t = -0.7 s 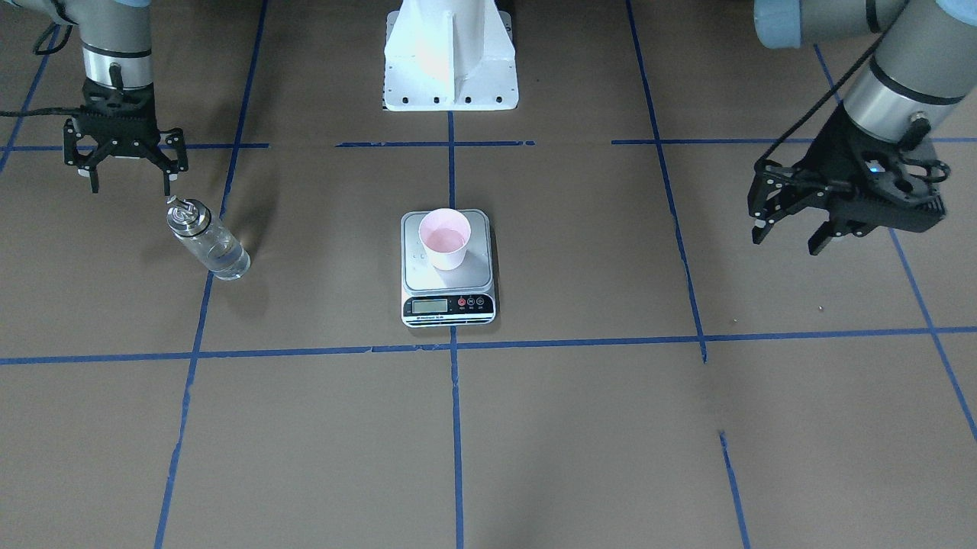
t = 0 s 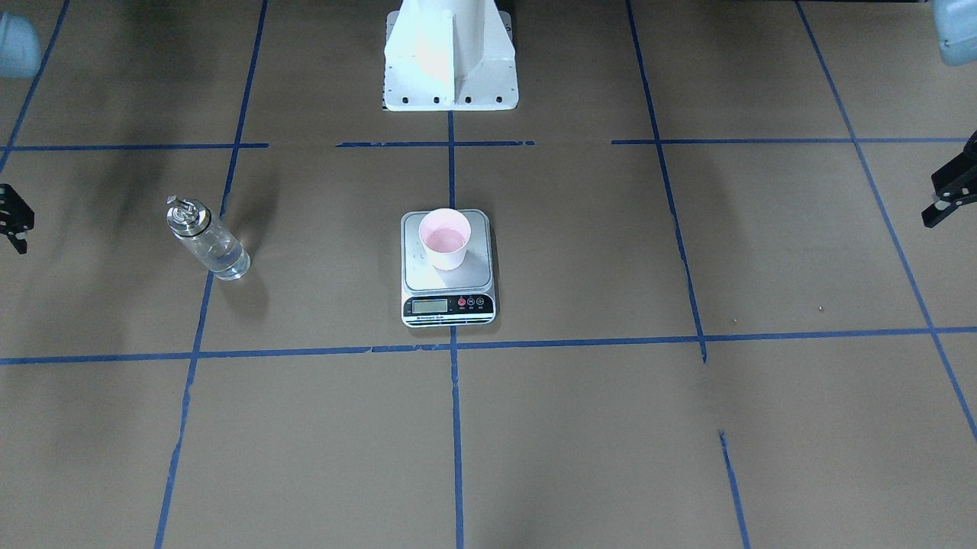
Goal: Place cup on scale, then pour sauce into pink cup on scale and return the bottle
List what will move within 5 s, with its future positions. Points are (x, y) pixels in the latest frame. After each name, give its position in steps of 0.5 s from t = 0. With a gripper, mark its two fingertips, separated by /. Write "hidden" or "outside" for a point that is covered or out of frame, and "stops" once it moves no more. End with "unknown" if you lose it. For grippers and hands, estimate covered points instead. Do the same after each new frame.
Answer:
robot's left gripper: outside/(924, 224) outside outside outside outside outside outside stops
robot's right gripper: (33, 247)/outside outside outside outside outside outside outside outside outside outside outside

